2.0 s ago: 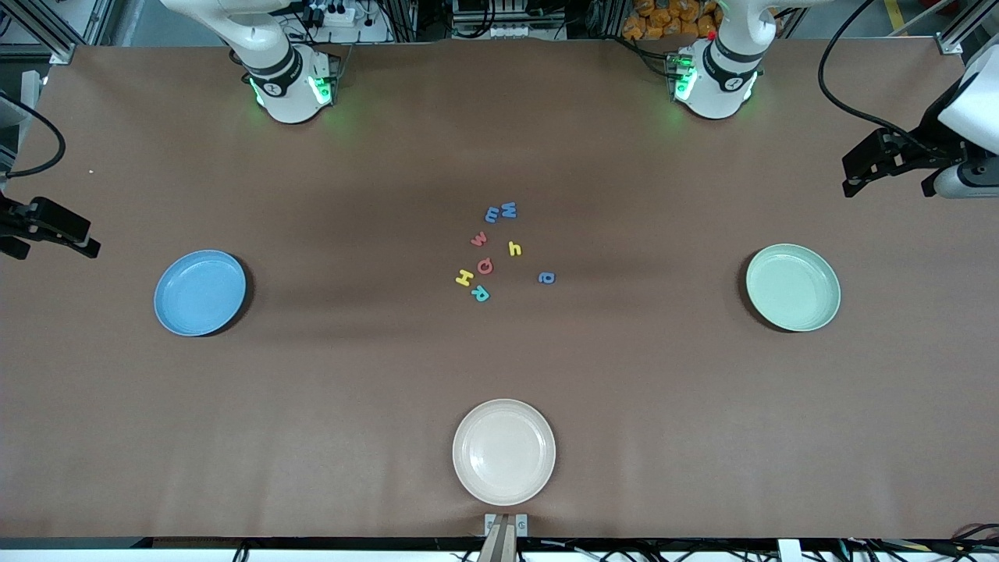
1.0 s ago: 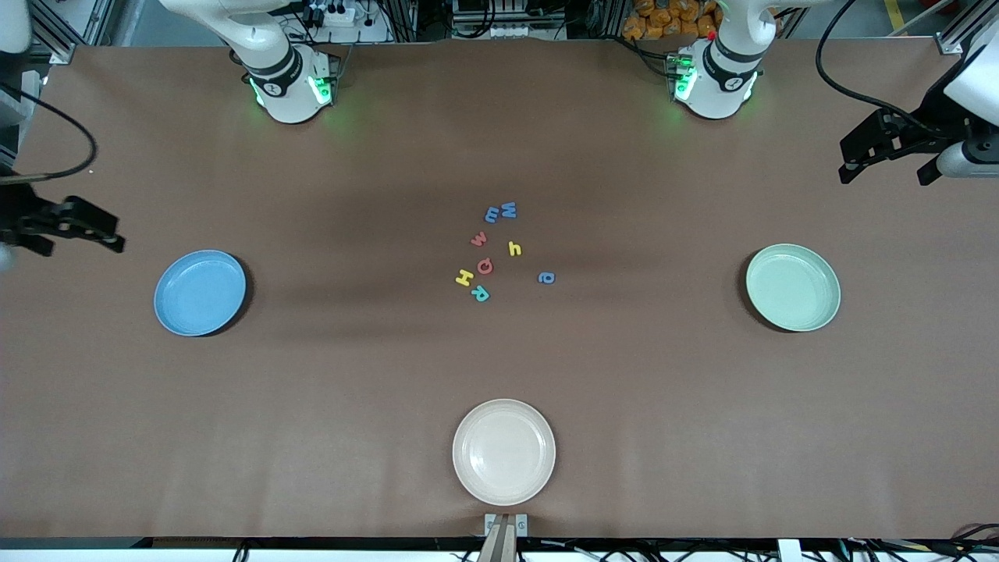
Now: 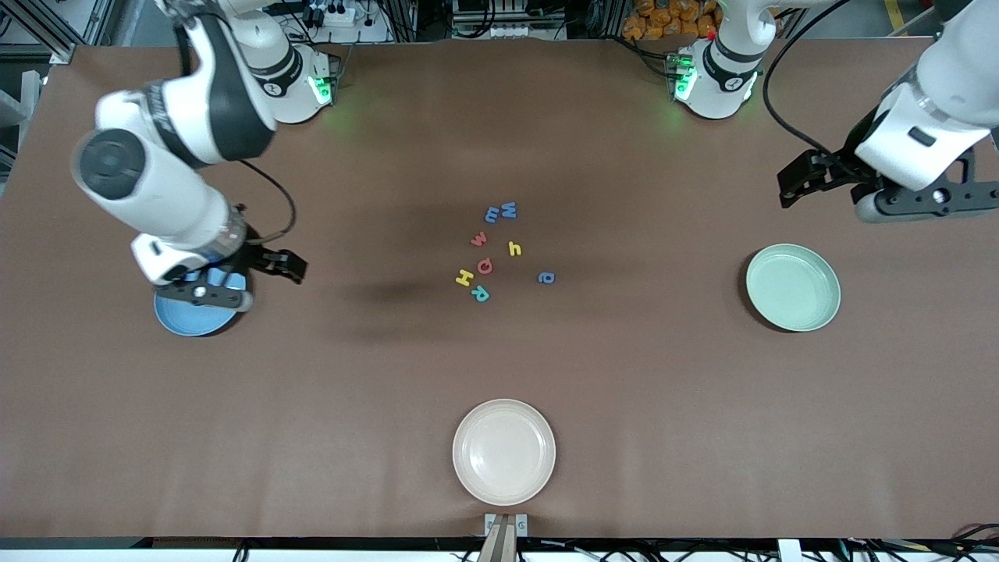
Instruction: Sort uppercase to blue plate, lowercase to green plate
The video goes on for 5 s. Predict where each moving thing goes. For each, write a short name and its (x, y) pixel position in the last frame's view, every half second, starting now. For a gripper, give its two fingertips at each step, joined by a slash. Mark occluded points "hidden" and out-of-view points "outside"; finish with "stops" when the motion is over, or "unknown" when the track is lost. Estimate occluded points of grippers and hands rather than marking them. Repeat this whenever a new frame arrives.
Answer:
yellow uppercase letter H: (464, 278) (464, 278) (464, 278) (464, 278) (464, 278) (464, 278) (464, 278) (464, 278) (464, 278) (457, 283) (438, 298)
robot's left gripper: (785, 203)/(850, 199) (736, 229)/(797, 227) (711, 241)/(770, 242) (707, 246)/(766, 246) (705, 249)/(763, 249) (704, 250)/(762, 251) (704, 250)/(762, 251) (704, 250)/(761, 251) (675, 251)/(732, 252) (642, 258)/(697, 257) (629, 259)/(684, 256)
robot's right gripper: (248, 271)/(297, 278) (322, 283)/(366, 294) (391, 283)/(431, 296) (433, 274)/(470, 286) (439, 273)/(475, 286) (439, 274)/(473, 285) (443, 276)/(470, 285) (451, 278)/(469, 283) (454, 278)/(469, 283) (451, 283)/(465, 287) (420, 301)/(435, 304)

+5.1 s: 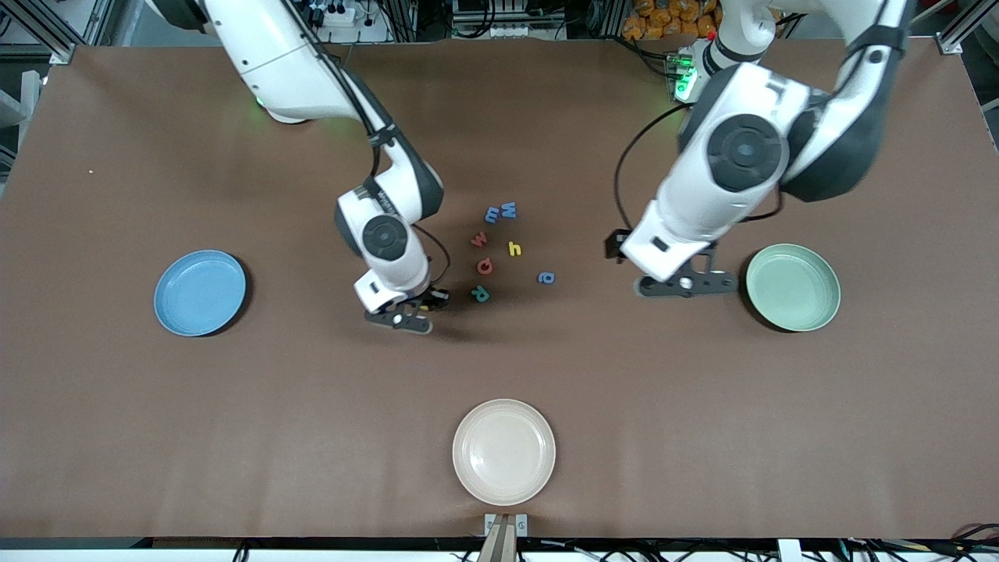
yellow uppercase letter H: (435, 300) (351, 327) (266, 344) (201, 343) (193, 323) (198, 309) stops
robot's left gripper: (617, 259)/(671, 256) (560, 265)/(609, 260) (542, 274)/(587, 268) (530, 275)/(573, 270) (527, 274)/(568, 273) (521, 278)/(561, 279) (523, 279)/(561, 279) (527, 277)/(562, 276) (528, 278)/(559, 278) (531, 279)/(556, 278) (536, 281)/(551, 280)
robot's right gripper: (412, 305)/(427, 307) (330, 331)/(346, 332) (249, 348)/(265, 345) (187, 347)/(203, 342) (182, 327)/(198, 321) (184, 310)/(199, 305) (188, 310)/(209, 302) (180, 311)/(211, 300) (183, 311)/(215, 301) (222, 311)/(256, 304) (285, 313)/(321, 310)

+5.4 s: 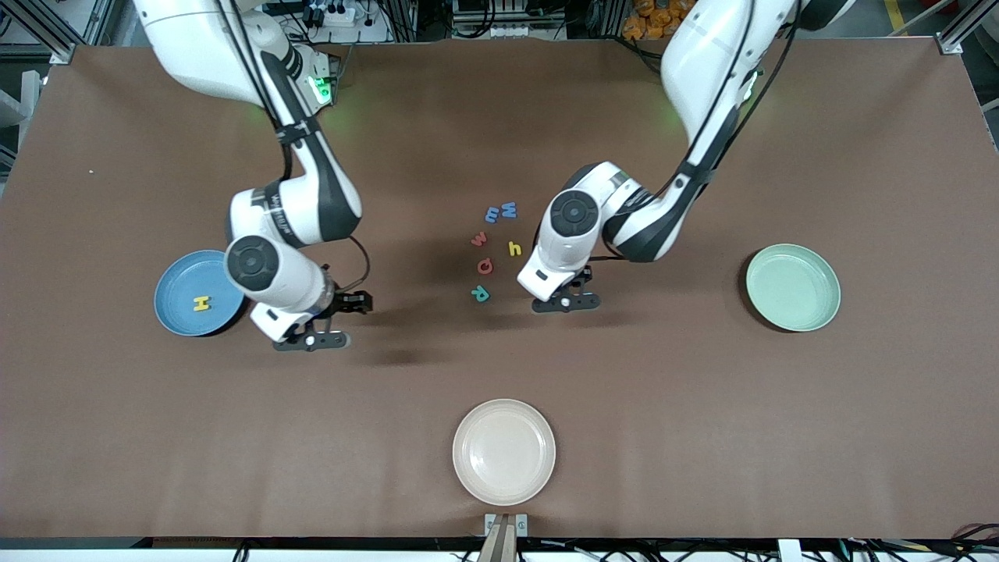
robot's left gripper: (543, 290)/(559, 289) (599, 299)/(617, 296) (712, 312)/(732, 310) (789, 301)/(809, 301) (790, 293)/(807, 293) (773, 299)/(798, 299) (797, 302)/(844, 302) (801, 298)/(856, 304) (784, 288)/(843, 294) (746, 273)/(806, 278) (724, 266)/(784, 271)
robot's right gripper: (325, 312)/(362, 310) (387, 294)/(426, 294) (445, 267)/(485, 268) (468, 255)/(506, 258) (467, 257)/(504, 259) (468, 260)/(501, 262) (476, 263)/(496, 264) (480, 264)/(495, 265) (478, 267)/(492, 268) (466, 279)/(480, 280) (410, 314)/(425, 313)

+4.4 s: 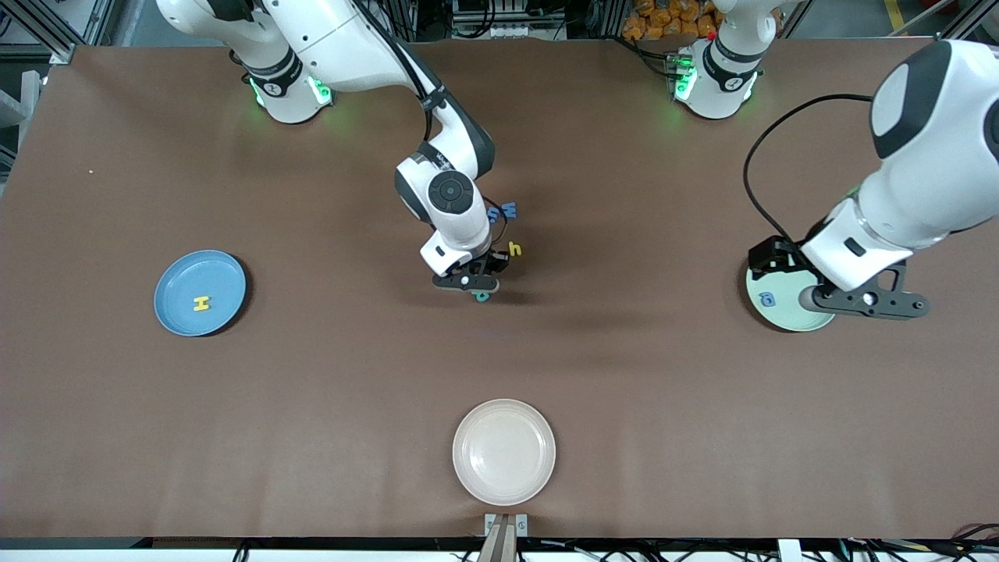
robot's left gripper: (754, 275)/(815, 281) (725, 267)/(785, 272) (720, 265)/(781, 270) (714, 262)/(774, 269) (710, 260)/(771, 267) (684, 254)/(744, 263) (654, 244)/(714, 249) (582, 221)/(639, 221) (517, 222)/(567, 214) (504, 231)/(548, 223) (502, 223)/(545, 222)
robot's right gripper: (472, 274)/(486, 275) (422, 307)/(437, 307) (357, 333)/(372, 330) (286, 348)/(302, 343) (220, 327)/(236, 321) (201, 299)/(215, 293) (207, 293)/(225, 285) (202, 295)/(229, 283) (200, 301)/(234, 291) (200, 319)/(242, 305) (231, 326)/(274, 311)

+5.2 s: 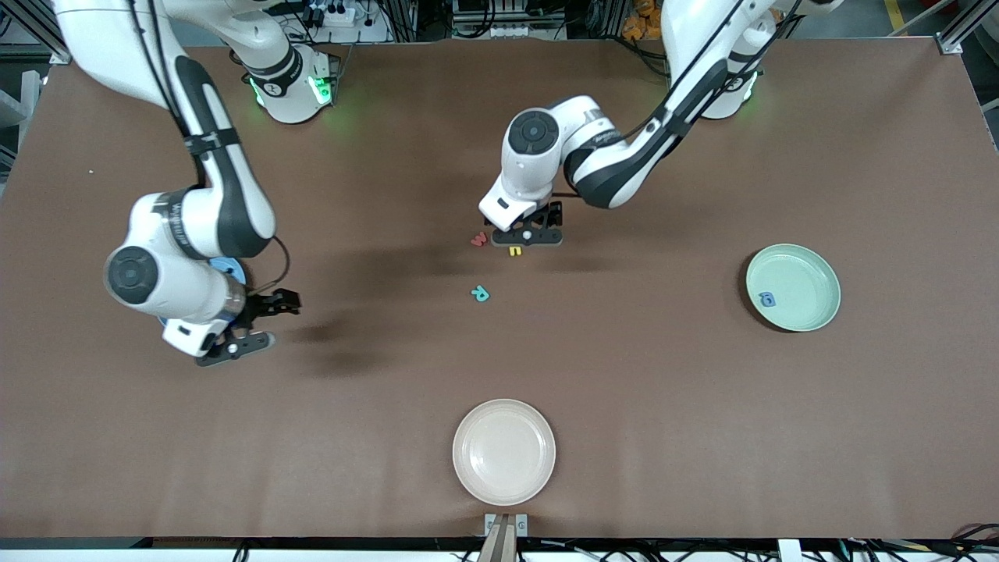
yellow lowercase letter h: (514, 248) hidden hidden hidden hidden hidden hidden hidden hidden (688, 306) (765, 315)
robot's left gripper: (499, 229)/(541, 229) (492, 242)/(532, 242) (496, 243)/(535, 243) (502, 244)/(535, 244) (501, 245)/(530, 245) (500, 245)/(526, 245) (508, 250)/(519, 250) (544, 279)/(556, 277) (622, 290)/(636, 288) (679, 302)/(694, 299) (760, 310)/(775, 308)
robot's right gripper: (253, 323)/(295, 310) (284, 317)/(327, 307) (290, 314)/(332, 303) (301, 307)/(343, 297) (302, 307)/(344, 297) (309, 305)/(351, 295) (318, 300)/(360, 292) (359, 293)/(400, 289) (403, 289)/(443, 290) (437, 275)/(475, 285) (452, 272)/(487, 288)

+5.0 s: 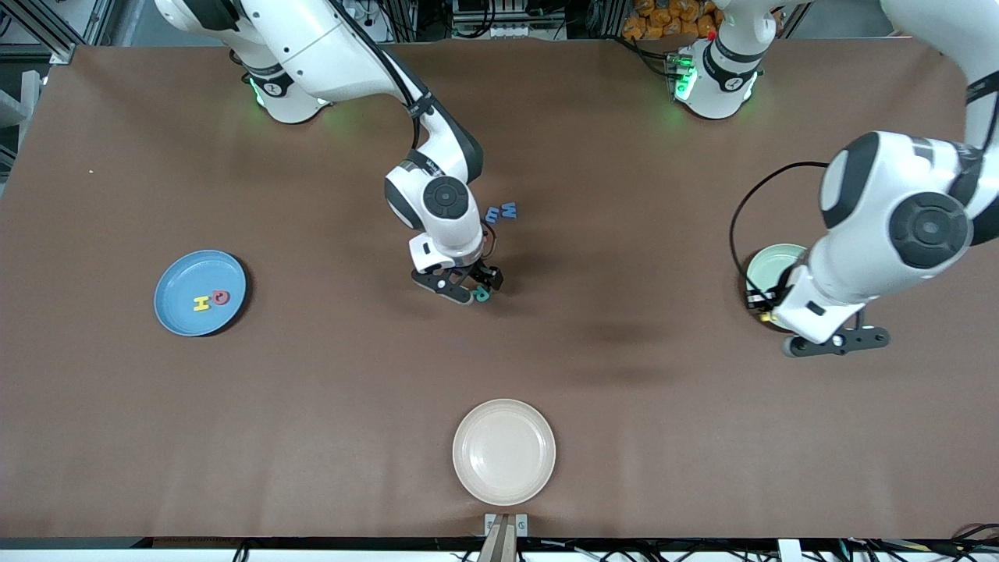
yellow lowercase letter h: (765, 315) hidden hidden hidden hidden hidden (788, 295) stops
robot's left gripper: (758, 310)/(773, 308) (811, 310)/(826, 308) (829, 310)/(842, 309) (800, 302)/(812, 301) (783, 288)/(794, 287) (778, 291)/(806, 286) (803, 281)/(856, 273) (791, 265)/(853, 263) (789, 258)/(853, 257) (793, 244)/(859, 242) (799, 221)/(866, 218)
robot's right gripper: (451, 272)/(486, 287) (458, 278)/(494, 293) (457, 289)/(490, 301) (462, 294)/(484, 302) (466, 296)/(482, 302) (463, 299)/(478, 304) (441, 311)/(457, 316) (386, 342)/(404, 343) (328, 361)/(346, 359) (283, 350)/(301, 346) (226, 334)/(243, 328)

